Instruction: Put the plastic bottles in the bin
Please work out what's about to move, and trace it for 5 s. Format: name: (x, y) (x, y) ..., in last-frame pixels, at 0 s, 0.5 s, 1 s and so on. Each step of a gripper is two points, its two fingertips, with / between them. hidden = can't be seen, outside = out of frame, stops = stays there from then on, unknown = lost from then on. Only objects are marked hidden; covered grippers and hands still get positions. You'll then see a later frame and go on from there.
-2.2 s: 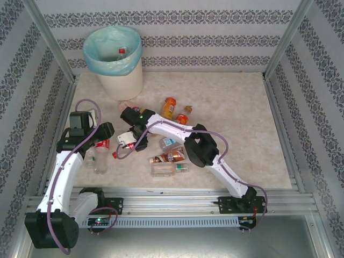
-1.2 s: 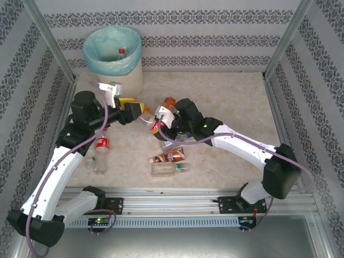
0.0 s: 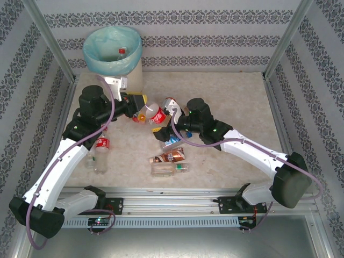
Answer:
clear cola bottle with red label: (160, 117) (137, 63) (116, 38) (114, 45) (119, 53) (116, 52) (122, 52) (128, 52) hidden hidden hidden
robot's left gripper: (143, 95)/(147, 96) (116, 40)/(123, 40) (90, 0)/outside (108, 32)/(114, 32) (109, 31)/(115, 31) (104, 29)/(109, 28) (113, 23)/(118, 21) (123, 34)/(128, 33) (126, 41)/(131, 40) (128, 47)/(132, 47) (118, 40)/(129, 37)
robot's right gripper: (152, 129)/(162, 112) (166, 120)/(181, 105) (174, 122)/(190, 108) (175, 130)/(191, 118) (171, 132)/(186, 120) (168, 131)/(182, 119) (167, 132)/(181, 120) (165, 136)/(178, 124) (163, 138)/(177, 125) stops

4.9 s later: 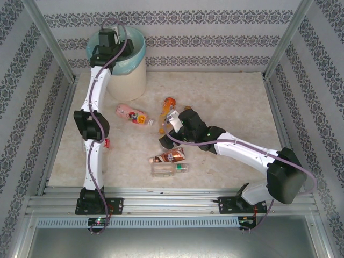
clear cola bottle with red label: (102, 151) (102, 151) (102, 151) (102, 151) (103, 151) (109, 150) (113, 145) (115, 125) (117, 93) (103, 29) (102, 27)
robot's left gripper: (120, 44)/(130, 42) (104, 11)/(116, 8) (90, 102)/(106, 99) (95, 140)/(107, 136) (99, 145)/(111, 141) (105, 145)/(117, 143) (110, 143)/(119, 142) (115, 121)/(123, 123) (107, 81)/(117, 82) (87, 10)/(98, 9) (97, 18)/(109, 16)
robot's right gripper: (161, 138)/(175, 125) (157, 139)/(171, 126) (144, 131)/(159, 122) (149, 138)/(164, 129) (152, 135)/(167, 128) (152, 135)/(167, 129) (151, 136)/(167, 129) (146, 123)/(161, 116) (146, 97)/(161, 87) (170, 108)/(187, 101) (175, 109)/(193, 104)

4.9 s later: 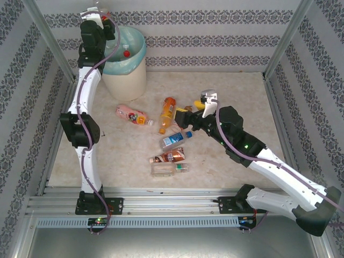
clear cola bottle with red label: (102, 27) (104, 28) (122, 56) (122, 58) stops
small clear bottle with pale label: hidden hidden hidden (89, 151) (89, 151) (89, 151) (91, 147) (69, 108) (78, 56) (93, 46) (106, 47)
robot's left gripper: (99, 17)/(108, 16) (94, 18)/(109, 15) (94, 17)/(109, 15) (104, 34)/(116, 32) (72, 106)/(92, 96) (79, 144)/(95, 132) (89, 148)/(98, 143) (72, 113)/(81, 108) (66, 48)/(75, 43) (102, 23)/(112, 21) (104, 30)/(122, 27)
robot's right gripper: (176, 109)/(193, 103) (172, 111)/(190, 106) (172, 111)/(190, 106) (167, 113)/(184, 108) (156, 120)/(172, 113) (150, 124)/(165, 116) (152, 121)/(167, 115) (148, 117)/(163, 111) (118, 68)/(133, 63) (127, 91)/(140, 87) (132, 92)/(145, 89)

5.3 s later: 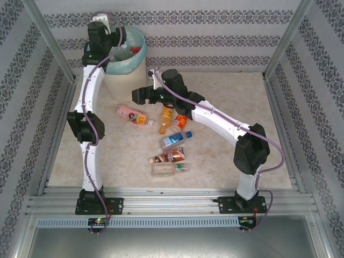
small clear bottle with pale label: (114, 47) (113, 52) (111, 57) stops
clear square bottle with green neck band: (169, 169) (169, 169) (169, 169) (169, 169) (168, 169) (166, 159) (172, 142) (168, 137) (161, 133) (156, 111) (123, 46)
robot's left gripper: (106, 29)/(122, 27) (140, 42)/(156, 47) (138, 102)/(152, 106) (132, 96)/(148, 101) (128, 95)/(147, 101) (128, 90)/(147, 100) (150, 105)/(152, 131) (155, 114)/(150, 140) (157, 120)/(153, 140) (151, 111)/(152, 123) (104, 11)/(119, 14)
robot's right gripper: (132, 93)/(145, 90) (153, 138)/(159, 121) (177, 176)/(177, 162) (180, 176)/(181, 162) (182, 176)/(181, 168) (179, 168)/(179, 161) (182, 154)/(183, 147) (176, 151)/(177, 142) (168, 149)/(168, 141) (164, 147)/(169, 126) (170, 137)/(181, 118)

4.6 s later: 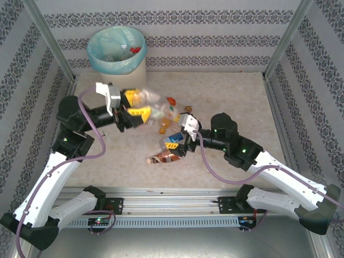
clear square bottle with green neck band: (155, 106) (114, 31) (116, 43) (117, 49) (116, 49) (116, 45) (117, 46) (118, 48) (120, 50) stops
robot's left gripper: (147, 98)/(150, 110) (104, 14)/(118, 16) (111, 38)/(121, 39) (108, 44)/(118, 44) (108, 42)/(117, 42) (100, 28)/(110, 27) (98, 32)/(112, 31) (103, 31)/(112, 30) (119, 44)/(127, 43) (113, 27)/(124, 27) (122, 66)/(135, 67)
robot's right gripper: (165, 143)/(173, 122) (170, 137)/(181, 119) (173, 137)/(184, 120) (171, 137)/(181, 121) (167, 137)/(177, 121) (164, 134)/(174, 118) (163, 135)/(172, 119) (162, 136)/(171, 121) (159, 137)/(167, 122) (169, 152)/(173, 134) (156, 132)/(164, 116)

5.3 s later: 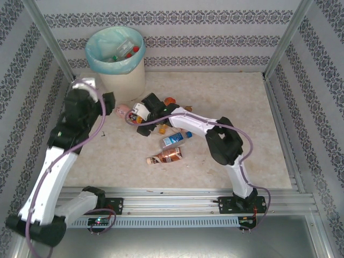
pink juice bottle: (133, 116) (131, 115) (132, 113) (144, 109) (159, 105) (160, 101) (147, 69) (128, 43) (119, 41) (122, 48) (123, 49)
robot's left gripper: (95, 94)/(111, 93) (77, 108)/(93, 105) (77, 104)/(95, 101) (102, 81)/(122, 84) (138, 80)/(146, 84) (148, 84)/(151, 87) (140, 68)/(145, 70) (96, 7)/(110, 7) (110, 28)/(122, 28) (116, 43)/(126, 44) (116, 47)/(126, 48)
robot's right gripper: (140, 129)/(148, 115) (137, 127)/(144, 116) (142, 128)/(146, 120) (156, 130)/(161, 122) (169, 125)/(175, 115) (166, 123)/(171, 114) (165, 122)/(180, 106) (171, 120)/(187, 105) (170, 126)/(185, 112) (168, 128)/(182, 115) (165, 128)/(180, 115)

